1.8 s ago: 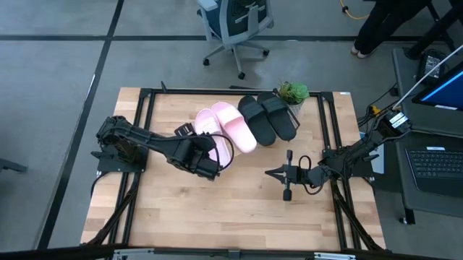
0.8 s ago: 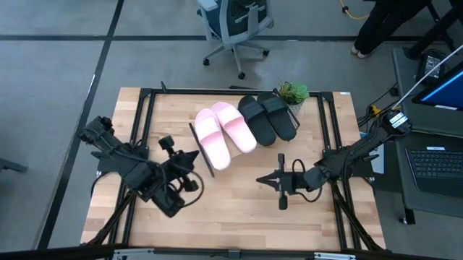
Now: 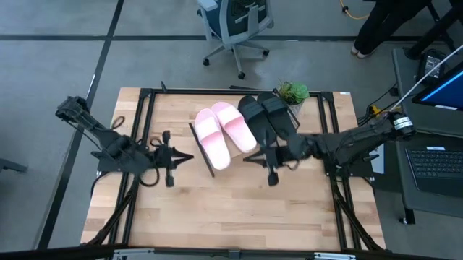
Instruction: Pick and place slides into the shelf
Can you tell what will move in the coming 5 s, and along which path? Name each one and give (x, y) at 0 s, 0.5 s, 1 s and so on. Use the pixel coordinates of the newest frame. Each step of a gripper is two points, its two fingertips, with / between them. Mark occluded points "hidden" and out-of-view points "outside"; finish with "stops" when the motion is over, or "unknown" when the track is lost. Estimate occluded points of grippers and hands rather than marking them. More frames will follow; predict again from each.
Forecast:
robot's left gripper: (194, 157)/(194, 157) (184, 149)/(184, 149) (183, 142)/(183, 142) (185, 128)/(185, 128) (189, 121)/(189, 121) (192, 109)/(192, 109) (191, 103)/(191, 103) (192, 105)/(193, 111) (198, 122)/(197, 126) (198, 125)/(197, 128) (200, 126)/(199, 129)
robot's right gripper: (244, 162)/(244, 162) (239, 136)/(239, 136) (238, 134)/(238, 133) (239, 147)/(239, 146) (242, 152)/(242, 151) (249, 155)/(249, 154) (249, 157)/(249, 156) (250, 160)/(249, 159) stops

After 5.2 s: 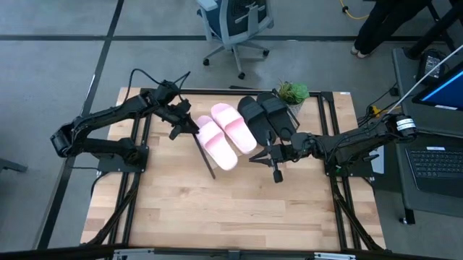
robot's left gripper: (200, 130)/(199, 132) (201, 107)/(201, 111) (195, 107)/(195, 107) (188, 120)/(188, 120) (191, 134)/(191, 134) (190, 139)/(190, 139) (189, 144)/(189, 144) stops
robot's right gripper: (250, 161)/(250, 160) (250, 162)/(250, 160) (254, 152)/(254, 151) (280, 148)/(280, 147) (283, 158)/(283, 157) (285, 161)/(285, 161) (289, 161)/(289, 161) (291, 161)/(291, 161) (291, 161)/(291, 161) (292, 162)/(291, 162) (291, 151)/(291, 150)

